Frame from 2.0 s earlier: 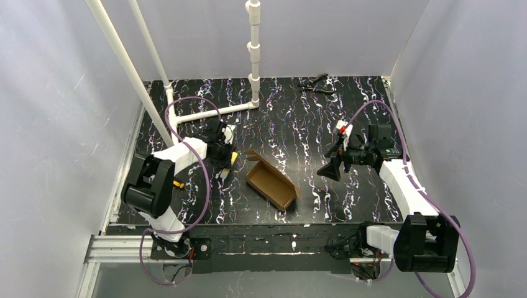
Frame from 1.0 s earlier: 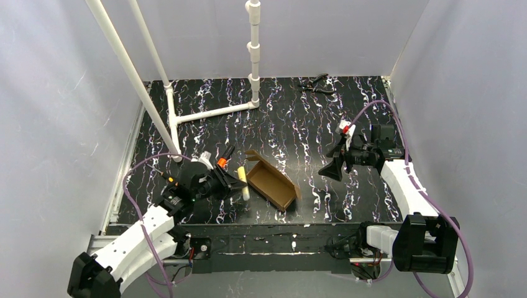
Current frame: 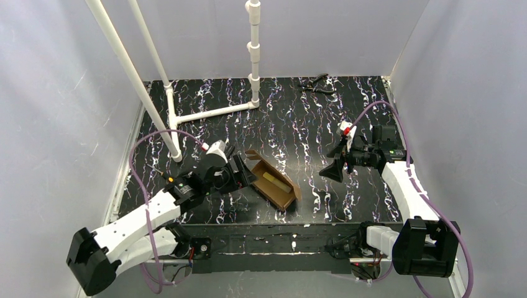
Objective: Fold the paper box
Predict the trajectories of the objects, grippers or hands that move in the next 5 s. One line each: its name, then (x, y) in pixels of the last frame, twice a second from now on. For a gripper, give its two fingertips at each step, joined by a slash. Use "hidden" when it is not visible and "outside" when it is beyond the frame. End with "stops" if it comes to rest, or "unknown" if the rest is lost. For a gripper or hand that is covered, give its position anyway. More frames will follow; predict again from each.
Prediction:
black marker with orange cap: (226, 156) (226, 156) (226, 156) (226, 156) (224, 159) (222, 166) (235, 185) (255, 184) (267, 179) (275, 189) (275, 189)
robot's left gripper: (239, 183)/(256, 177) (202, 160)/(227, 163) (212, 153)/(233, 160) (217, 155)/(229, 159) (222, 157)/(227, 158) (221, 167)/(227, 166) (241, 192)/(243, 188) (261, 183)/(264, 178) (268, 184)/(273, 176) (247, 194)/(261, 186) (217, 173)/(235, 168)
robot's right gripper: (319, 172)/(326, 155) (319, 172)/(326, 155) (319, 172)/(327, 156) (319, 173)/(327, 157) (319, 173)/(327, 157) (319, 173)/(327, 157) (320, 173)/(328, 157) (321, 172)/(328, 157) (321, 172)/(328, 157) (322, 178)/(328, 160) (291, 168)/(288, 144)

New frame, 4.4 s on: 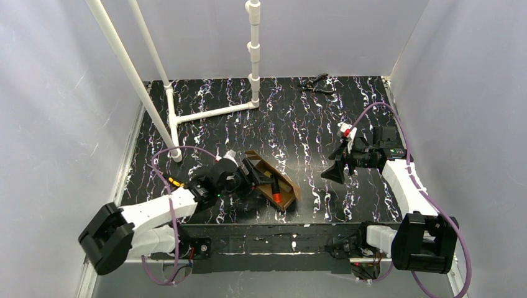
brown cardboard box: (273, 182) (273, 182) (273, 182) (274, 181) (284, 171) (287, 171) (287, 175) stops
yellow highlighter: (277, 182) (277, 182) (277, 182) (277, 181) (284, 174) (286, 171) stops
black marker with orange cap: (275, 189) (275, 189) (275, 189) (276, 188) (285, 184) (287, 183) stops
robot's left gripper: (261, 191)/(272, 180) (217, 174)/(235, 167) (224, 183)/(239, 177) (224, 191)/(236, 181) (224, 189)/(237, 181) (230, 173)/(236, 170) (243, 163)/(245, 162) (255, 166)/(257, 166) (263, 166)/(264, 165) stops
robot's right gripper: (321, 174)/(328, 158) (307, 167)/(305, 145) (272, 176)/(273, 155) (276, 161)/(277, 158) (280, 149)/(280, 149) (285, 153)/(284, 133) (337, 144)/(337, 144) (322, 151)/(322, 151) (312, 159)/(312, 159) (326, 158)/(327, 158) (320, 164)/(320, 164)

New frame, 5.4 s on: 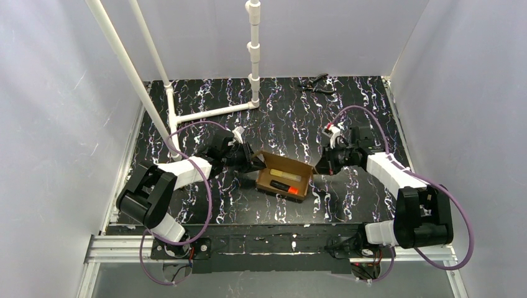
brown cardboard box: (285, 175) (280, 173) (279, 174) (279, 173) (278, 171) (278, 170) (277, 170) (276, 169) (275, 167) stops
black marker with orange cap: (284, 188) (278, 186) (278, 186) (277, 186) (276, 185) (275, 184) (274, 183) (273, 182) stops
robot's left gripper: (264, 167)/(266, 166) (266, 168)/(268, 167) (252, 176)/(254, 175) (240, 158)/(243, 156) (255, 160)/(257, 159) (261, 162)/(263, 161) (244, 171)/(249, 168) (242, 149)/(244, 147) (256, 150)/(258, 149) (261, 151)/(263, 150) (260, 153)/(262, 152)
robot's right gripper: (312, 171)/(312, 171) (312, 168)/(312, 168) (320, 171)/(325, 164) (315, 179)/(313, 163) (305, 181)/(303, 165) (301, 177)/(300, 162) (301, 177)/(300, 161) (301, 177)/(300, 162) (299, 178)/(298, 163) (297, 179)/(296, 167) (297, 180)/(298, 170)

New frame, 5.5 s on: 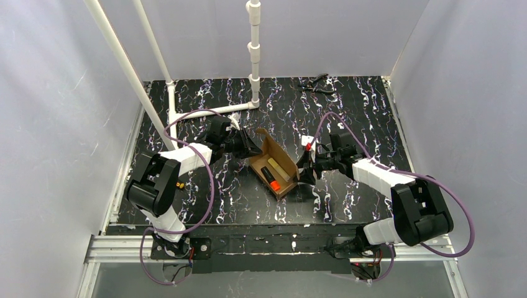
brown cardboard box: (273, 165) (273, 161) (273, 161) (273, 161) (274, 161) (276, 164) (282, 168) (284, 172) stops
black marker with orange cap: (271, 179) (270, 175) (270, 175) (270, 175) (272, 175) (276, 176) (284, 177) (285, 179) stops
robot's left gripper: (260, 153)/(262, 152) (260, 153)/(262, 152) (246, 159)/(249, 158) (237, 156)/(241, 154) (241, 151)/(246, 148) (249, 157)/(253, 155) (254, 170)/(259, 168) (240, 166)/(243, 164) (249, 150)/(251, 148) (261, 155)/(263, 154) (264, 157)/(265, 156)
robot's right gripper: (293, 179)/(294, 167) (294, 175)/(295, 166) (294, 175)/(296, 167) (294, 176)/(295, 168) (295, 175)/(296, 168) (296, 171)/(297, 163) (304, 168)/(305, 159) (311, 173)/(311, 161) stops

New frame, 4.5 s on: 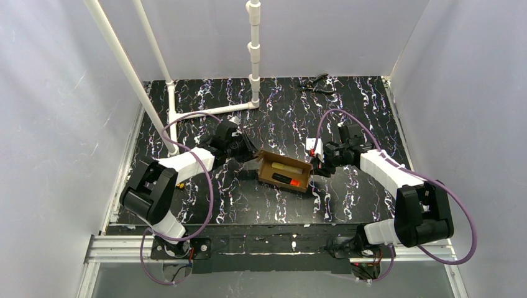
robot's left gripper: (260, 155)/(262, 154) (263, 157)/(265, 156) (261, 165)/(262, 164) (253, 169)/(255, 168) (243, 170)/(246, 168) (234, 182)/(239, 179) (236, 189)/(242, 183) (245, 174)/(254, 170) (254, 172)/(264, 169) stops
robot's right gripper: (310, 173)/(310, 164) (309, 173)/(309, 165) (311, 177)/(311, 166) (315, 183)/(314, 167) (325, 167)/(326, 163) (285, 171)/(285, 171) (290, 189)/(290, 189) (300, 169)/(301, 165) (304, 172)/(305, 172) (306, 164)/(310, 158) (305, 167)/(317, 165)

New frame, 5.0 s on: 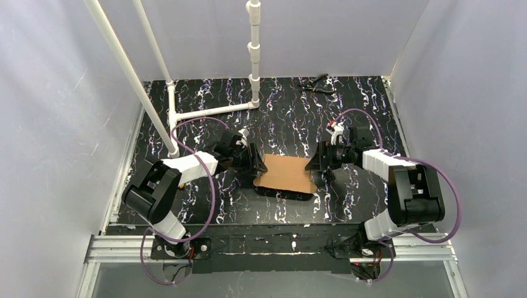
brown cardboard box: (285, 176) (286, 176) (287, 178) (290, 180) (292, 181) (293, 182) (292, 181) (290, 175) (290, 165) (290, 160) (291, 158)
robot's left gripper: (257, 173)/(266, 170) (258, 174)/(267, 171) (257, 176)/(268, 171) (252, 178)/(266, 169) (261, 178)/(273, 168) (266, 182)/(276, 171) (271, 179)/(275, 172) (269, 179)/(273, 171) (267, 178)/(270, 167) (273, 169)/(274, 157) (274, 168)/(275, 156)
robot's right gripper: (305, 167)/(317, 166) (302, 165)/(311, 167) (305, 166)/(311, 168) (307, 167)/(311, 169) (308, 167)/(311, 170) (308, 168)/(310, 170) (308, 168)/(310, 170) (310, 164)/(316, 166) (317, 158)/(321, 135) (304, 172)/(297, 148) (302, 172)/(295, 149)

